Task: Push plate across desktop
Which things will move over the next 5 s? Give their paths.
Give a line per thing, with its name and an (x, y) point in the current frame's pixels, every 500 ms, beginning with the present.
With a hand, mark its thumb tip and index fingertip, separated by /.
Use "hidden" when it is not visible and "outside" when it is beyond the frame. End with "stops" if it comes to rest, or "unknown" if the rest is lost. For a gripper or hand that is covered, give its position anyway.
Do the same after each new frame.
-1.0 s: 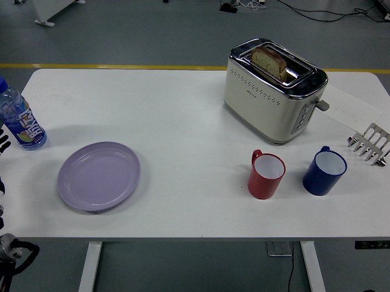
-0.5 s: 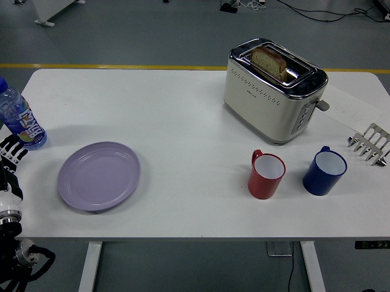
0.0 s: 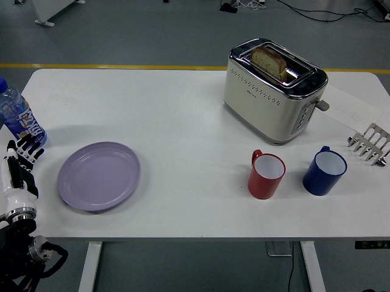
purple plate: (99, 176) (99, 176) (101, 176) (109, 174) (120, 174) (134, 176) (149, 180) (157, 184) (171, 190) (179, 193) (185, 196)
black and white robot hand: (12, 142)/(30, 134) (27, 148)/(46, 142) (38, 146)/(57, 140) (51, 143)/(69, 137) (65, 141)/(83, 136) (81, 140)/(98, 136) (100, 141)/(118, 138) (110, 143)/(129, 141) (128, 142)/(146, 142) (138, 144)/(156, 144) (146, 144)/(164, 146)

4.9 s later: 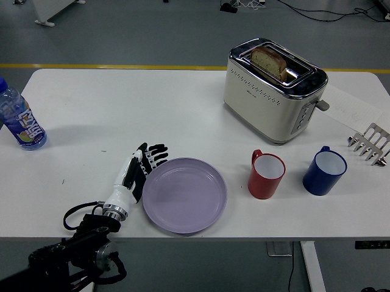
black and white robot hand: (145, 144)/(163, 145) (142, 143)/(161, 144) (110, 134)/(130, 133) (52, 122)/(74, 119) (8, 121)/(14, 116) outside outside outside outside outside outside

